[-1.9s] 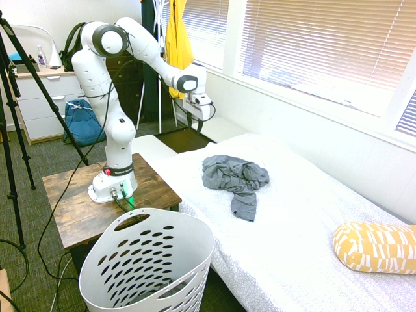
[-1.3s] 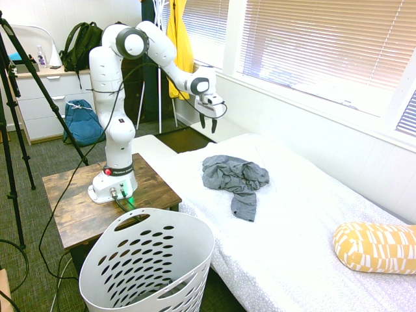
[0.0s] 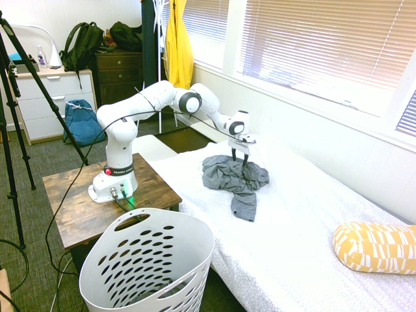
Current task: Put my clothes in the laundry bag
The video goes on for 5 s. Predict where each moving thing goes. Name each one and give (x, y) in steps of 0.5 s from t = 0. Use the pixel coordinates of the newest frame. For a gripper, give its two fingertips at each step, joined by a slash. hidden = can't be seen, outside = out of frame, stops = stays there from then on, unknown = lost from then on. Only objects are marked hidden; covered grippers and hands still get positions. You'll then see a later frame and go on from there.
gray shirt: (235, 180) (235, 180) (235, 180) (235, 180) (235, 180) (234, 177) (230, 176) (225, 180) (219, 184) (200, 196) (182, 209)
gripper: (245, 164)/(237, 160) (248, 168)/(239, 164) (246, 168)/(240, 165) (243, 167)/(240, 166) (241, 167)/(241, 167) (236, 149)/(236, 149) (232, 132)/(232, 132) (230, 124)/(230, 124) (219, 121)/(219, 121) (208, 100)/(208, 100) (179, 103)/(179, 103)

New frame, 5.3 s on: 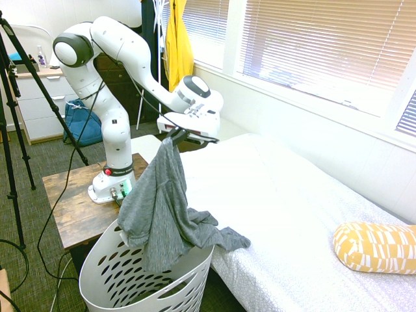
gray shirt: (169, 217) (175, 239) (179, 242) (186, 260) (188, 267) stops
gripper: (166, 144)/(166, 144) (162, 171)/(159, 171) (177, 174)/(165, 172) (190, 184)/(170, 180) (212, 198)/(194, 197) (223, 209)/(207, 211) (222, 218)/(207, 222) (223, 228)/(209, 233) (222, 233)/(208, 238) (219, 236)/(211, 239) (218, 232)/(216, 233)

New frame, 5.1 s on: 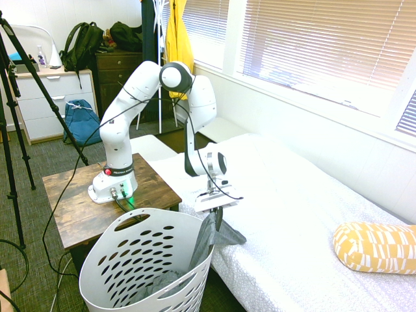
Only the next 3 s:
gray shirt: (189, 264) (183, 251) (166, 250) (166, 260) (165, 274) (156, 290) (157, 291)
gripper: (216, 225)/(215, 225) (196, 191)/(196, 191) (163, 186)/(163, 186) (169, 221)/(167, 221) (187, 226)/(185, 224) (189, 222)/(195, 217) (233, 160)/(233, 155)

